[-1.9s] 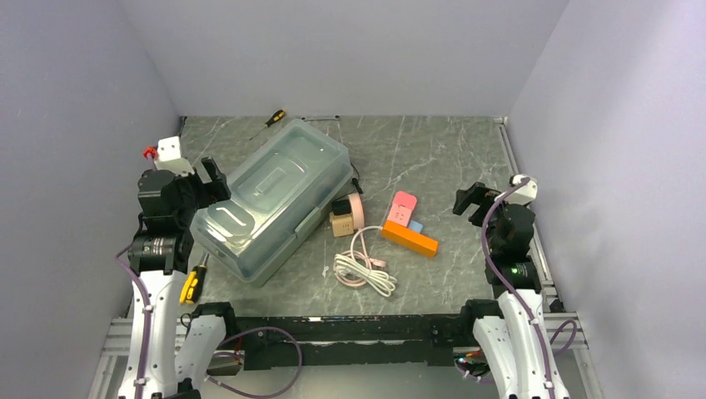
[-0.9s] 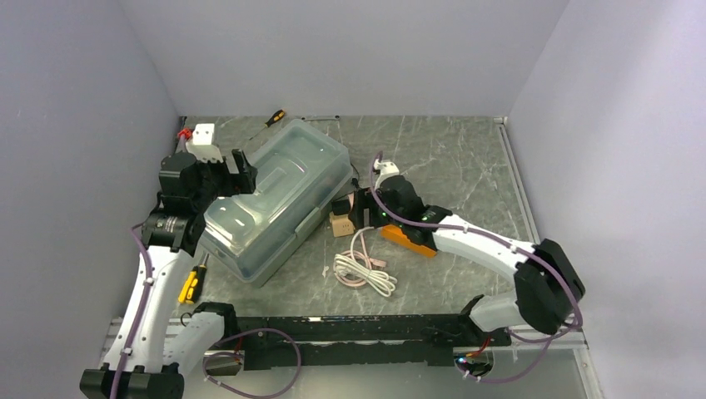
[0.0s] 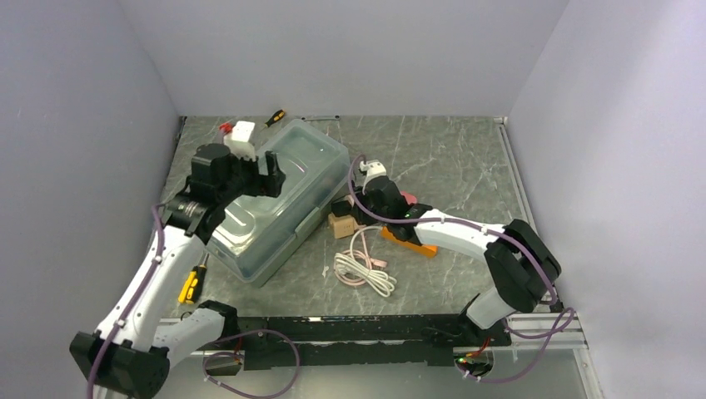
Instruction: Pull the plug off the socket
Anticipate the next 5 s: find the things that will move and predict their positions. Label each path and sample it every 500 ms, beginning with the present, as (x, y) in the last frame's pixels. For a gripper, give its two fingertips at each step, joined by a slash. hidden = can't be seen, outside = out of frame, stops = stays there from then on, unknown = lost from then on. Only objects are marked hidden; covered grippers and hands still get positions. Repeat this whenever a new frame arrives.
round pink socket: (356, 211) (379, 207) (379, 208) (378, 208) (379, 208) (379, 208) (379, 210) (379, 209) (378, 207) (378, 207) (379, 201)
tan cube plug: (343, 225) (361, 224) (362, 227) (361, 226) (361, 225) (362, 224) (362, 226) (362, 225) (361, 223) stops
black adapter plug: (341, 207) (366, 206) (369, 208) (368, 208) (370, 207) (371, 206) (371, 207) (371, 206) (369, 203) (368, 202) (370, 196)
orange power strip: (409, 240) (428, 241) (437, 242) stops
bundled white cable: (365, 273) (372, 285) (376, 294) stops
coiled pink cable: (359, 268) (370, 263) (373, 265) (373, 265) (372, 265) (372, 265) (372, 265) (373, 265) (373, 263) (372, 262) (370, 258)
robot's left gripper: (254, 170)/(285, 175) (341, 185)/(360, 204) (351, 204)/(369, 224) (349, 207)/(367, 225) (347, 209)/(367, 229) (354, 221)/(367, 234) (356, 222)/(369, 235) (351, 220)/(362, 235) (355, 220)/(368, 232) (348, 219)/(358, 233) (352, 210)/(364, 224)
robot's right gripper: (355, 211)/(362, 209) (384, 211)/(391, 209) (378, 213)/(385, 210) (377, 213)/(384, 209) (381, 210)/(387, 208) (381, 210)/(386, 208) (383, 210)/(389, 208) (379, 210)/(385, 207) (382, 206)/(390, 204) (375, 208)/(381, 204) (382, 200)/(390, 198)

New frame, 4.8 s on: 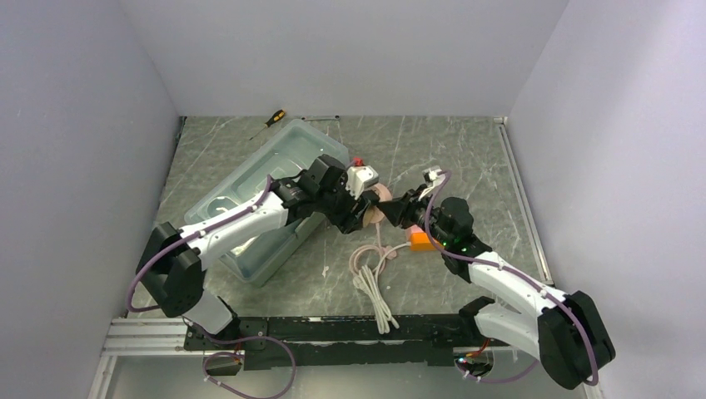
round pink socket: (378, 203) (379, 200) (378, 200) (378, 199) (379, 198) (382, 196) (398, 196) (399, 198) (397, 198) (389, 202) (371, 212)
tan cube plug: (361, 219) (360, 217) (360, 216) (360, 216) (359, 215) (359, 215) (359, 223) (350, 244) (338, 255) (331, 260) (331, 260)
black adapter plug: (368, 198) (370, 195) (369, 195) (370, 195) (370, 193) (373, 192) (387, 191) (388, 193) (386, 195) (379, 199) (361, 207)
coiled pink cable: (370, 259) (370, 258) (370, 257) (370, 257) (370, 255) (372, 254) (382, 254) (385, 256) (385, 257) (383, 260) (378, 268)
robot's left gripper: (350, 212)/(362, 226) (353, 211)/(365, 225) (347, 211)/(357, 226) (351, 209)/(363, 223) (345, 212)/(356, 226) (349, 211)/(361, 224) (349, 217)/(360, 231) (336, 246)/(348, 258) (333, 244)/(349, 259) (337, 215)/(353, 236) (337, 205)/(348, 235)
robot's right gripper: (380, 203)/(387, 200) (383, 200)/(390, 198) (377, 202)/(384, 199) (382, 199)/(391, 197) (375, 203)/(382, 199) (391, 195)/(400, 194) (400, 196)/(409, 195) (402, 199)/(411, 198) (399, 200)/(407, 198) (392, 202)/(400, 199) (372, 211)/(379, 208)

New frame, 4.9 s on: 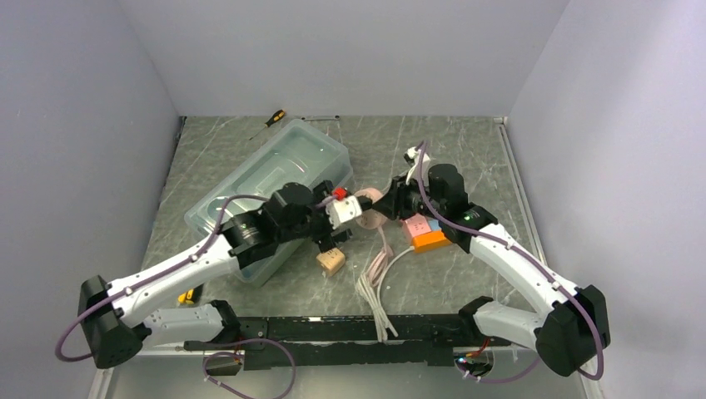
round pink socket: (372, 208) (367, 241) (364, 244) (365, 247) (368, 247) (368, 246) stops
black adapter plug: (362, 204) (356, 235) (354, 236) (355, 239) (358, 239) (357, 236) (357, 235) (360, 233) stops
pink cube adapter: (418, 228) (414, 237) stops
flat pink plug: (410, 217) (402, 226) (400, 226) (400, 228) (398, 230) stops
bundled white cable: (376, 306) (372, 314) (373, 317) (376, 320) (376, 321) (378, 321) stops
coiled pink cable: (378, 266) (375, 286) (376, 288) (380, 290) (382, 291) (382, 290) (387, 288) (391, 288) (402, 290) stops
robot's left gripper: (336, 202)/(348, 232) (343, 215)/(352, 245) (348, 230)/(352, 244) (349, 237)/(351, 247) (350, 235)/(353, 244) (349, 233)/(352, 242) (350, 233)/(354, 241) (353, 233)/(357, 242) (353, 230)/(356, 238) stops
robot's right gripper: (373, 206)/(381, 203) (367, 232)/(373, 229) (365, 232)/(371, 230) (366, 235)/(373, 233) (369, 231)/(377, 231) (368, 230)/(374, 228) (370, 227)/(377, 226) (372, 226)/(380, 226) stops

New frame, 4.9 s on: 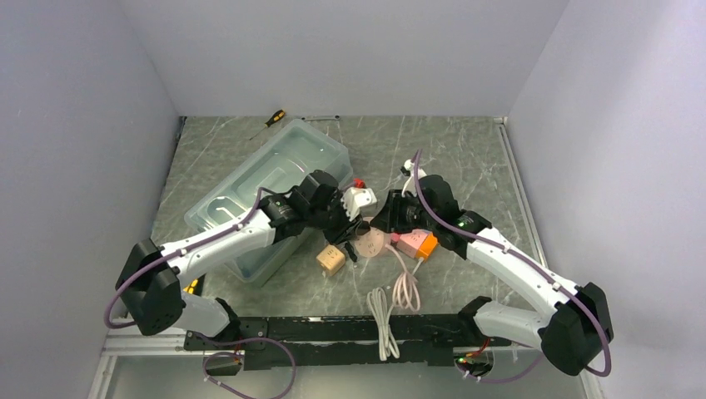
round pink socket: (371, 241) (371, 241) (372, 242) (373, 241) (376, 245) (378, 245) (377, 242) (391, 236) (401, 203) (397, 173) (380, 158)
black adapter plug: (360, 229) (360, 229) (361, 230) (362, 229) (365, 232) (366, 233) (364, 231) (362, 233) (351, 234) (346, 237) (344, 239)
coiled pink cable: (406, 290) (406, 290) (407, 291) (415, 289) (413, 293) (415, 294) (416, 292) (402, 299) (401, 269) (388, 237) (373, 222)
robot's right gripper: (373, 222)/(380, 221) (374, 220)/(382, 220) (375, 222)/(383, 222) (375, 222)/(383, 221) (380, 224)/(388, 224) (381, 224)/(389, 224) (379, 226)/(387, 225) (394, 226)/(403, 228) (403, 201)/(413, 202) (406, 165)/(415, 168) (387, 152)/(394, 156)

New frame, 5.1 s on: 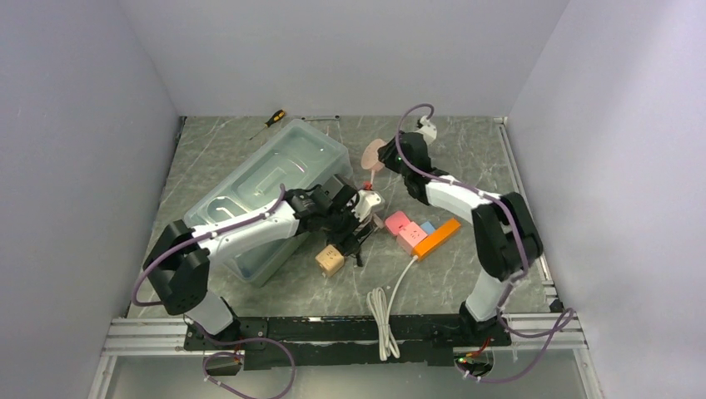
round pink socket: (374, 155) (378, 169) (387, 170) stops
orange power strip: (437, 238) (437, 238) (437, 238) (437, 238) (434, 239) (425, 231) (411, 204) (409, 201) (410, 204) stops
pink cube adapter: (411, 236) (411, 236) (411, 236) (412, 236) (413, 238) (405, 239) (396, 226) (394, 225) stops
flat pink plug: (397, 223) (397, 223) (397, 223) (397, 223) (397, 224) (385, 229) (374, 226) (372, 229) stops
small blue plug: (427, 228) (427, 228) (427, 228) (427, 228) (426, 228) (412, 222) (395, 204) stops
bundled white cable: (383, 323) (383, 323) (383, 323) (383, 323) (382, 324) (381, 325) (386, 312) (387, 306) stops
robot's left gripper: (344, 231)/(358, 251) (341, 214)/(357, 238) (337, 206)/(355, 231) (334, 204)/(353, 228) (334, 204)/(353, 228) (336, 203)/(356, 226) (347, 210)/(362, 232) (355, 221)/(367, 237) (360, 228)/(372, 244) (356, 231)/(368, 241) (357, 232)/(367, 239)
robot's right gripper: (381, 150)/(388, 154) (377, 152)/(400, 164) (424, 172)/(451, 188) (436, 223)/(461, 243) (436, 234)/(443, 240) (422, 225)/(428, 230) (405, 202)/(411, 202) (404, 200)/(411, 198) (404, 202)/(412, 201) stops

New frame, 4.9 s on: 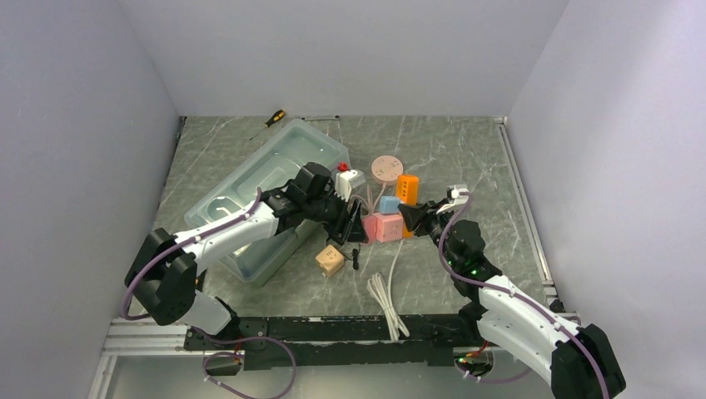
flat pink plug: (368, 228) (366, 230) (363, 232) (361, 232) (360, 229) (359, 228) (357, 227) (357, 227) (354, 226) (343, 223) (348, 231)
robot's left gripper: (357, 232)/(368, 240) (365, 234)/(370, 238) (366, 235)/(368, 236) (361, 234)/(364, 236) (361, 233)/(364, 235) (358, 230)/(361, 232) (357, 229)/(359, 231) (358, 231)/(361, 233) (355, 229)/(358, 231) (341, 225)/(345, 227) (348, 232)/(351, 235)

